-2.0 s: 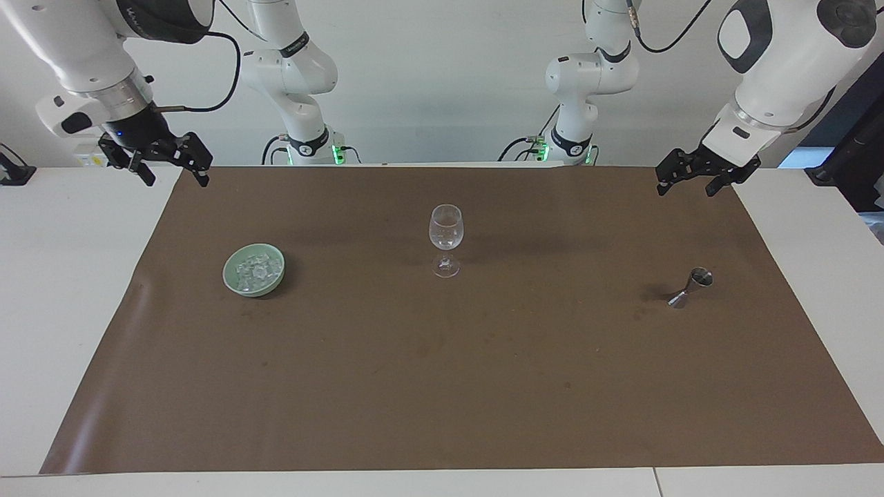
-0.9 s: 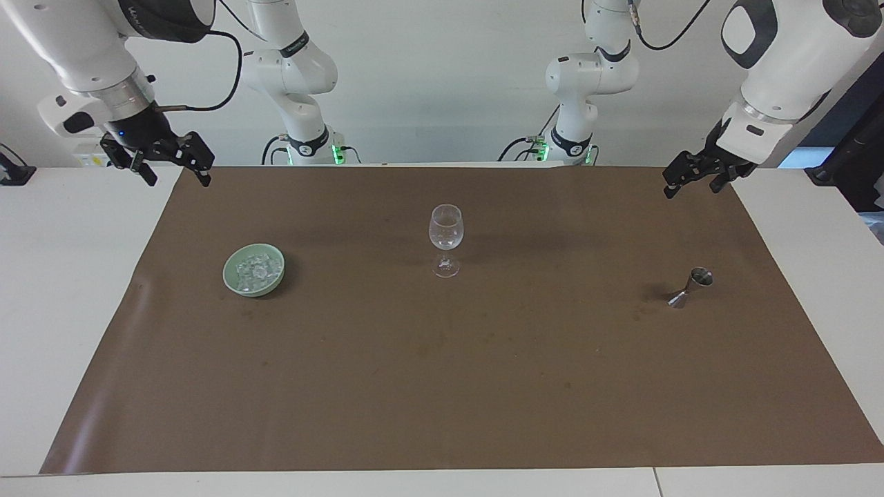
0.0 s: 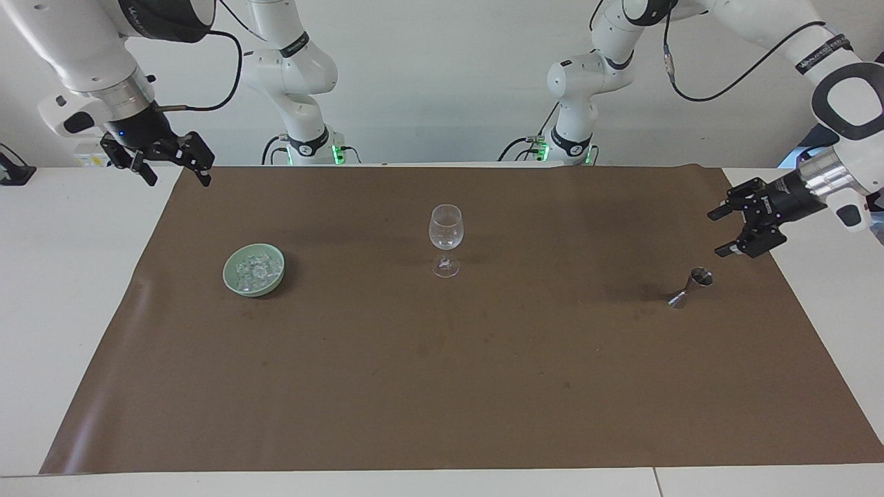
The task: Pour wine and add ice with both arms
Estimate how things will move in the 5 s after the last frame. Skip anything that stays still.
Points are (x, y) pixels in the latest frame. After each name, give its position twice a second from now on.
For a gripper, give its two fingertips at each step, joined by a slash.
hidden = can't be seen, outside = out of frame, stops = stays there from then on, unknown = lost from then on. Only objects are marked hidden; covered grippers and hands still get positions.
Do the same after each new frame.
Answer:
metal jigger: (689, 289) (689, 289) (689, 289) (689, 289) (689, 289) (689, 289) (689, 289) (688, 285) (682, 264) (634, 236) (556, 221)
robot's left gripper: (717, 250)/(711, 217) (743, 285)/(724, 247) (737, 299)/(719, 263) (712, 298)/(693, 265) (700, 297)/(676, 266) (699, 305)/(672, 276) (699, 306)/(673, 278) (686, 298)/(679, 291) (680, 275)/(674, 267) (630, 249)/(626, 241) (554, 233)/(552, 225)
robot's right gripper: (155, 182)/(205, 183) (155, 182)/(205, 183) (155, 182)/(205, 183) (155, 182)/(205, 183) (155, 182)/(205, 183) (155, 182)/(205, 183) (155, 182)/(205, 183) (159, 176)/(208, 177) (159, 177)/(208, 178) (181, 212)/(228, 210) (222, 242)/(264, 236)

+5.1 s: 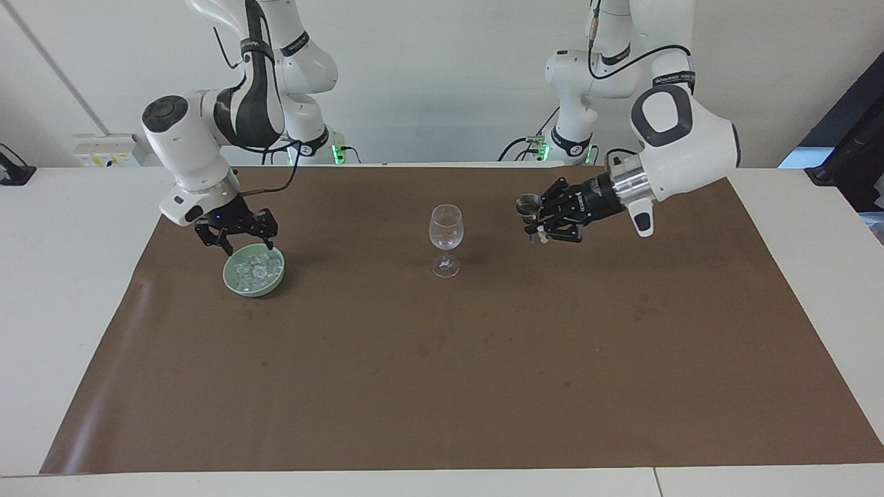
metal jigger: (533, 218) (495, 211) (486, 212) (484, 216) (483, 218) (480, 215) (477, 208) (478, 207) (492, 213) (522, 225) (578, 241)
clear ice cube: (258, 271) (258, 271) (258, 271) (258, 271) (258, 271) (258, 271) (258, 271) (258, 271) (267, 266) (286, 257) (373, 227)
robot's left gripper: (530, 231)/(528, 223) (493, 224)/(493, 216) (484, 224)/(484, 216) (480, 228)/(480, 220) (483, 229)/(483, 222) (483, 227)/(483, 221) (479, 221)/(481, 215) (479, 219)/(481, 214) (486, 222)/(487, 216) (518, 238)/(517, 231) (580, 257)/(576, 249)
robot's right gripper: (230, 253)/(269, 247) (241, 268)/(269, 265) (245, 269)/(269, 267) (241, 272)/(264, 270) (244, 273)/(266, 271) (247, 272)/(267, 270) (248, 272)/(266, 270) (251, 272)/(264, 271) (253, 272)/(264, 271) (273, 258)/(285, 256) (369, 225)/(381, 224)

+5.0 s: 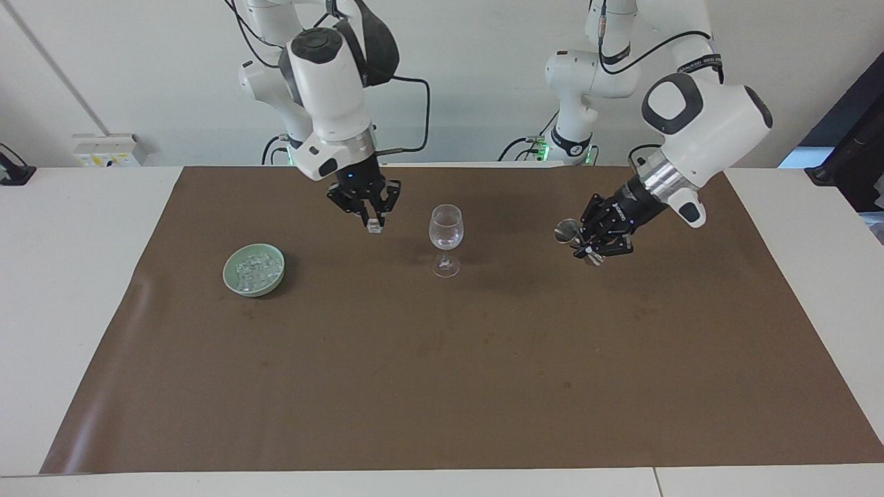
metal jigger: (579, 242) (637, 252) (664, 271) (674, 282) stops
clear ice cube: (374, 226) (437, 204) (452, 206) (451, 220) (447, 239) stops
robot's left gripper: (580, 257)/(576, 249) (635, 265)/(630, 257) (659, 282)/(654, 275) (669, 294)/(663, 287) (666, 296)/(660, 289) (665, 295)/(658, 287) (688, 297)/(664, 267) (723, 282)/(709, 253) (712, 256)/(719, 233) (686, 223)/(717, 212) (664, 203)/(707, 200)
robot's right gripper: (370, 224)/(382, 224) (436, 201)/(448, 201) (445, 204)/(457, 203) (442, 207)/(462, 206) (410, 203)/(452, 203) (270, 199)/(315, 201) (187, 189)/(232, 191) (166, 179)/(213, 182) (157, 177)/(204, 181) stops

